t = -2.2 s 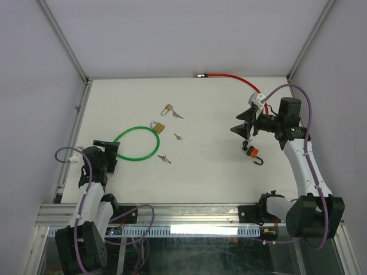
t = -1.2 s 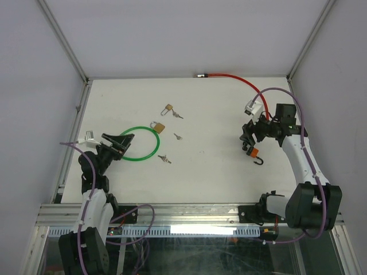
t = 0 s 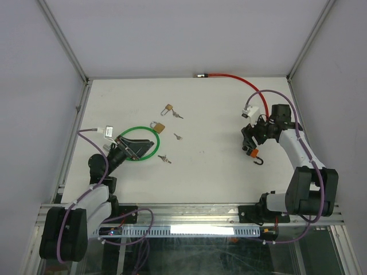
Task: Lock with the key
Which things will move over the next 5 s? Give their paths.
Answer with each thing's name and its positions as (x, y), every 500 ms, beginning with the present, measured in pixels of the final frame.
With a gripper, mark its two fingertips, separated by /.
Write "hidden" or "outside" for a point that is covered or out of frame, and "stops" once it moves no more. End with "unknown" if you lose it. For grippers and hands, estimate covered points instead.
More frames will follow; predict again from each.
orange padlock: (255, 155) (255, 155) (255, 155) (255, 155) (255, 155) (248, 153) (231, 147) (209, 143) (200, 144) (198, 142) (196, 139)
black-headed key bunch: (245, 146) (245, 146) (245, 146) (245, 146) hidden (240, 144) (224, 140) (203, 138) (193, 140) (190, 135) (188, 129)
robot's left gripper: (149, 140)/(153, 142) (148, 140)/(152, 142) (148, 140)/(153, 142) (148, 140)/(153, 143) (148, 141)/(153, 143) (148, 141)/(153, 143) (150, 140)/(153, 143) (164, 146)/(164, 155) (176, 142)/(176, 155) (182, 140)/(185, 158) (194, 135)/(199, 149)
robot's right gripper: (244, 143)/(252, 134) (246, 145)/(255, 136) (248, 151)/(256, 141) (248, 156)/(256, 146) (248, 156)/(254, 148) (246, 155)/(251, 149) (229, 147)/(232, 139) (205, 142)/(203, 132) (199, 146)/(194, 136) (194, 139)/(192, 130) (192, 136)/(190, 128)

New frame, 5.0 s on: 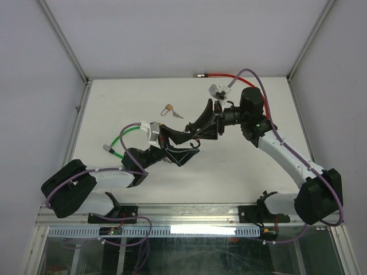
orange padlock: (196, 139) (197, 138) (197, 139) (199, 141) (199, 142) (199, 143) (200, 142) (201, 144) (202, 154) (203, 162) (203, 166)
black-headed key bunch: (188, 128) (189, 128) (190, 128) (190, 130) (191, 131) (192, 131) (193, 129) (195, 132) (195, 145) (194, 155) (194, 157)
robot's left gripper: (195, 135)/(199, 149) (199, 136)/(202, 144) (197, 136)/(201, 145) (198, 142)/(199, 145) (199, 145)/(199, 146) (197, 146)/(197, 147) (198, 145)/(199, 147) (189, 144)/(193, 156) (179, 142)/(187, 166) (198, 148)/(197, 167) (202, 154)/(200, 167)
robot's right gripper: (192, 136)/(191, 128) (193, 135)/(192, 127) (194, 135)/(193, 128) (195, 137)/(193, 130) (195, 139)/(194, 133) (196, 139)/(195, 133) (195, 137)/(195, 131) (196, 136)/(196, 131) (199, 152)/(199, 146) (198, 163)/(197, 157) (198, 166)/(196, 160)

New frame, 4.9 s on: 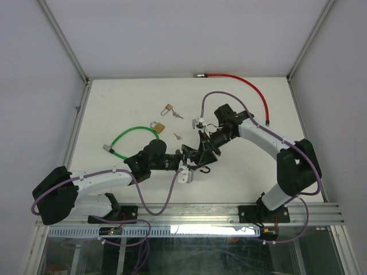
orange padlock: (203, 166) (204, 166) (204, 166) (197, 164) (195, 158) (195, 156) (196, 156) (197, 157) (198, 157) (199, 158) (199, 162)
black-headed key bunch: (194, 157) (195, 159) (195, 161) hidden hidden hidden hidden (182, 163) (184, 163) (184, 166) hidden
robot's left gripper: (201, 153)/(200, 167) (200, 160)/(199, 164) (198, 161)/(197, 165) (190, 161)/(191, 165) (187, 157)/(189, 161) (188, 156)/(190, 160) (188, 156)/(190, 160) (186, 153)/(193, 169) (190, 152)/(194, 162) (194, 159)/(195, 162) (196, 163)/(196, 167)
robot's right gripper: (198, 166)/(196, 160) (198, 167)/(197, 162) (200, 167)/(197, 158) (213, 161)/(211, 143) (208, 159)/(206, 147) (204, 157)/(202, 151) (202, 155)/(202, 155) (205, 155)/(205, 155) (205, 155)/(205, 155) (205, 156)/(205, 156) (205, 159)/(205, 159)

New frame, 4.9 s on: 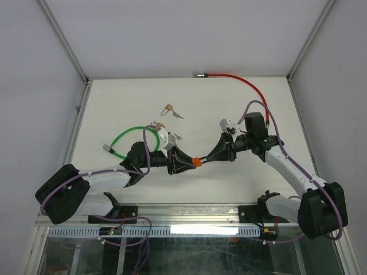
orange padlock: (200, 162) (198, 164) (195, 165) (190, 170) (186, 173) (183, 176) (183, 175) (193, 162) (199, 155) (203, 150) (205, 148)
black-headed key bunch: hidden hidden (184, 174) (187, 180) (183, 183) (179, 186) (178, 184) (183, 167) (186, 159) (190, 156) (191, 153)
robot's left gripper: (196, 162)/(196, 166) (195, 164)/(196, 168) (193, 166)/(194, 170) (188, 172)/(190, 175) (185, 173)/(186, 176) (182, 175)/(183, 179) (181, 176)/(182, 180) (176, 145)/(182, 159) (174, 147)/(180, 160) (177, 147)/(184, 154) (185, 147)/(191, 153)
robot's right gripper: (206, 159)/(206, 159) (202, 162)/(202, 162) (198, 163)/(198, 163) (193, 170)/(193, 170) (188, 172)/(188, 172) (186, 177)/(186, 176) (184, 178)/(184, 178) (196, 162)/(196, 162) (210, 149)/(210, 149) stops

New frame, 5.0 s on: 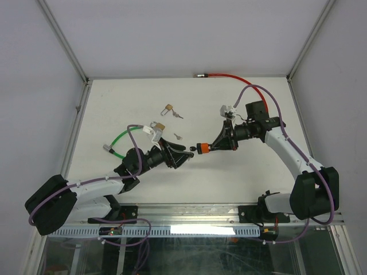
orange padlock: (205, 148) (205, 148) (205, 147) (206, 144) (209, 140) (214, 135) (220, 130) (220, 127) (217, 123) (213, 123) (213, 123)
black-headed key bunch: (192, 153) (192, 153) (191, 152) (185, 148) (180, 146) (189, 137) (201, 121) stops
robot's left gripper: (185, 147)/(192, 153) (191, 148)/(194, 152) (192, 149)/(193, 149) (179, 146)/(180, 146) (177, 146)/(178, 146) (190, 133)/(190, 133) (202, 118)/(202, 118) (201, 119)/(205, 117) (193, 121)/(204, 122) (182, 133)/(196, 141) (197, 141)/(211, 156)
robot's right gripper: (211, 148)/(211, 148) (211, 148)/(211, 148) (211, 147)/(211, 147) (211, 143)/(211, 143) (215, 140)/(215, 140) (218, 136)/(218, 136) (224, 130)/(224, 130) (225, 131)/(225, 131) (218, 124)/(220, 125) (226, 116)/(236, 114) (238, 101)/(255, 93)

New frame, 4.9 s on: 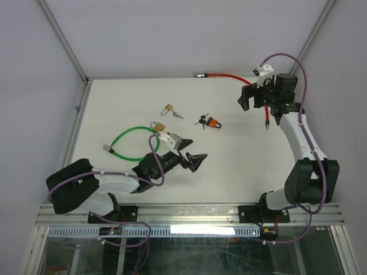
red cable lock: (241, 88) (241, 88) (241, 88) (242, 88) (243, 97) (246, 105) (250, 112) (248, 111) (252, 108) (262, 104) (260, 119)
robot's left gripper: (193, 140)/(207, 154) (210, 136)/(226, 151) (216, 143)/(231, 159) (214, 143)/(230, 158) (213, 144)/(229, 159) (213, 143)/(229, 158) (211, 141)/(227, 155) (190, 122)/(207, 129) (181, 130)/(197, 137) (178, 130)/(195, 138) (180, 132)/(196, 141)
robot's right gripper: (239, 101)/(256, 93) (249, 109)/(264, 106) (261, 115)/(276, 115) (269, 120)/(271, 120) (270, 135)/(271, 135) (273, 151)/(281, 149) (263, 126)/(271, 125) (262, 123)/(262, 123) (270, 96)/(270, 96) (283, 66)/(283, 66) (264, 94)/(279, 87)

